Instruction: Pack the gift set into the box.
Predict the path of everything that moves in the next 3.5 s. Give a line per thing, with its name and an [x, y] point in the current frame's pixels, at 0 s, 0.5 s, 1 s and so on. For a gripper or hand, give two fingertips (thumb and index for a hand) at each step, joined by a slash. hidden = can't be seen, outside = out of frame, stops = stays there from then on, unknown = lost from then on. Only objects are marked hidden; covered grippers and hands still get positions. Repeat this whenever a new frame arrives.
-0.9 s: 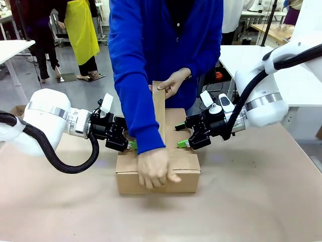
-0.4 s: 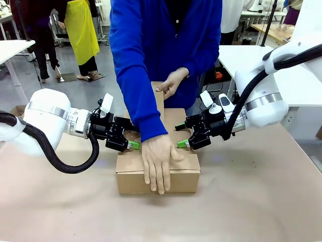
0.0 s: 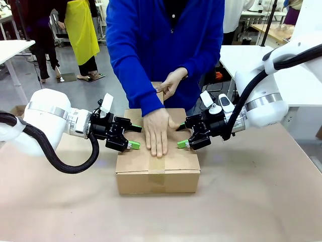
brown packing tape strip: [157, 139] [157, 144] stops
hand on the left: [181, 127]/[165, 154] [176, 100]/[164, 126] [165, 99]/[162, 117] [156, 97]/[160, 110] outside outside outside outside
hand on the right: [156, 91]/[152, 87] [161, 100]/[157, 99] [169, 103]/[166, 99] [176, 107]/[176, 104] [181, 114]/[185, 121] [186, 116]/[190, 122] [185, 117]/[189, 123] [188, 118]/[191, 125]
robot's left gripper: [140, 148]/[143, 131] [140, 148]/[142, 132] [140, 148]/[143, 132] [140, 148]/[143, 131] [140, 148]/[143, 131] [95, 120]/[97, 103] [80, 116]/[81, 99] [84, 116]/[85, 100]
robot's right gripper: [175, 130]/[177, 145] [175, 130]/[177, 145] [175, 130]/[177, 145] [175, 130]/[177, 145] [175, 130]/[177, 145] [234, 91]/[230, 102] [251, 88]/[248, 99] [247, 89]/[244, 100]

